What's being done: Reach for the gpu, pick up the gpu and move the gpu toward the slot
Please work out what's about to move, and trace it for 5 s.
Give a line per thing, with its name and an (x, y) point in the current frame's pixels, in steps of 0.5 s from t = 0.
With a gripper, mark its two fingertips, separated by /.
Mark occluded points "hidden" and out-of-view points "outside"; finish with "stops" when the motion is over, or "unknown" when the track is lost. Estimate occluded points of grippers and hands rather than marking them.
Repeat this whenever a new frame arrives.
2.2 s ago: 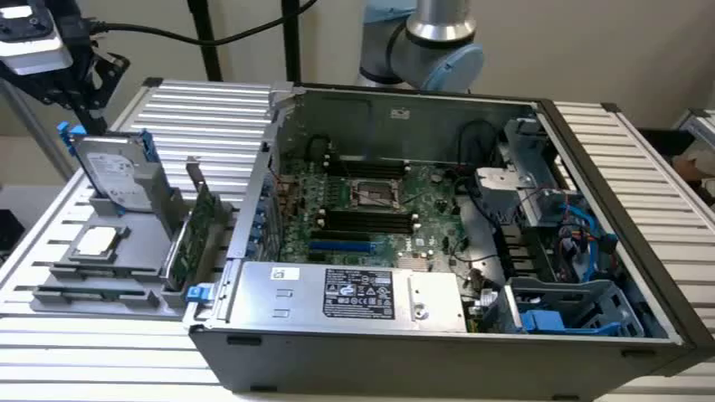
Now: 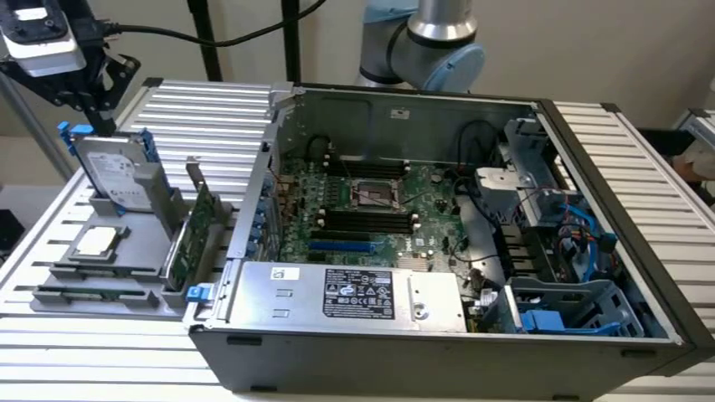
black two-finger gripper: (102, 135)/(111, 134) (116, 143)/(125, 142) (125, 155)/(134, 153) (137, 165)/(146, 163) (148, 174)/(157, 172) (155, 179)/(164, 177) (158, 181)/(166, 179) (158, 181)/(166, 179) (157, 181)/(167, 179) (152, 180)/(172, 179) (146, 182)/(175, 181)

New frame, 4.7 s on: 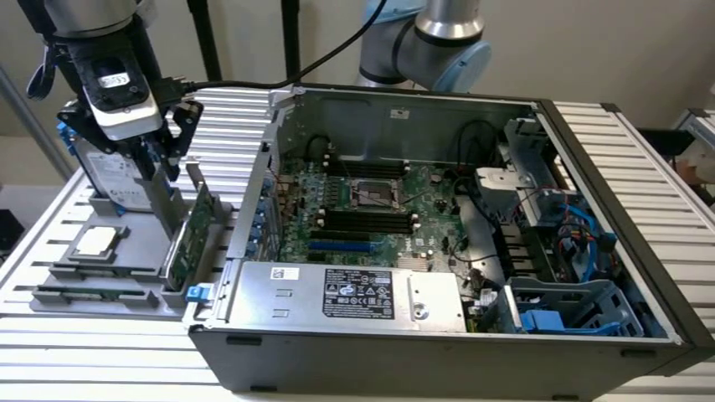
black two-finger gripper: (149, 180)/(174, 179) (145, 184)/(176, 183) (143, 190)/(179, 189) (144, 195)/(180, 193) (146, 201)/(182, 199) (149, 207)/(183, 205) (151, 212)/(185, 211) (153, 217)/(186, 216) (155, 222)/(188, 221) (157, 227)/(191, 225) (160, 231)/(193, 229)

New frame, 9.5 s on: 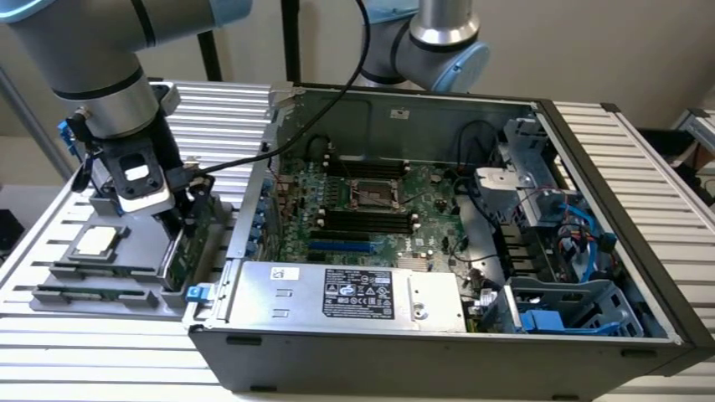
green graphics card: (188, 236) (186, 235) (184, 234) (182, 234) (179, 230) (176, 225) (172, 218) (176, 210) (183, 201) (191, 191) (200, 181)
black two-finger gripper: (174, 238)/(189, 234) (172, 236)/(187, 233) (170, 235)/(186, 231) (168, 233)/(184, 230) (165, 229)/(181, 226) (163, 223)/(178, 220) (160, 216)/(176, 213) (164, 206)/(181, 203) (172, 194)/(189, 190) (180, 181)/(198, 178) (189, 167)/(207, 164)

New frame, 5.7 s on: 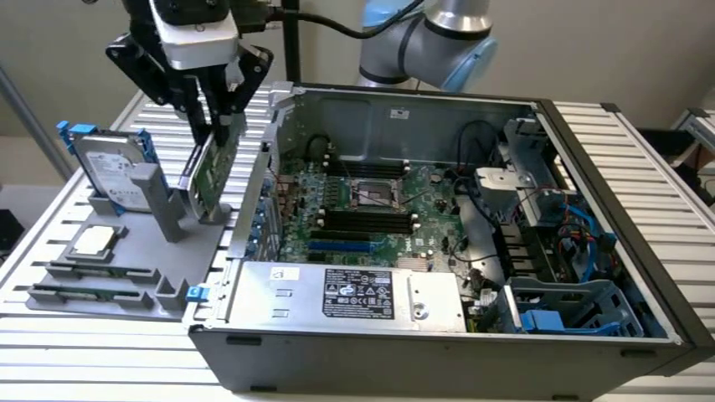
green graphics card: (213, 165) (234, 161) (255, 157) (276, 153) (297, 150) (319, 150) (345, 145) (360, 141) (372, 139) (378, 139) (383, 140)
black two-finger gripper: (202, 145)/(221, 143) (225, 140)/(244, 138) (249, 135)/(268, 134) (272, 129)/(291, 129) (294, 125)/(313, 125) (316, 124)/(334, 125) (340, 121)/(359, 122) (355, 119)/(374, 121) (366, 119)/(385, 121) (372, 120)/(391, 122) (377, 122)/(397, 123)

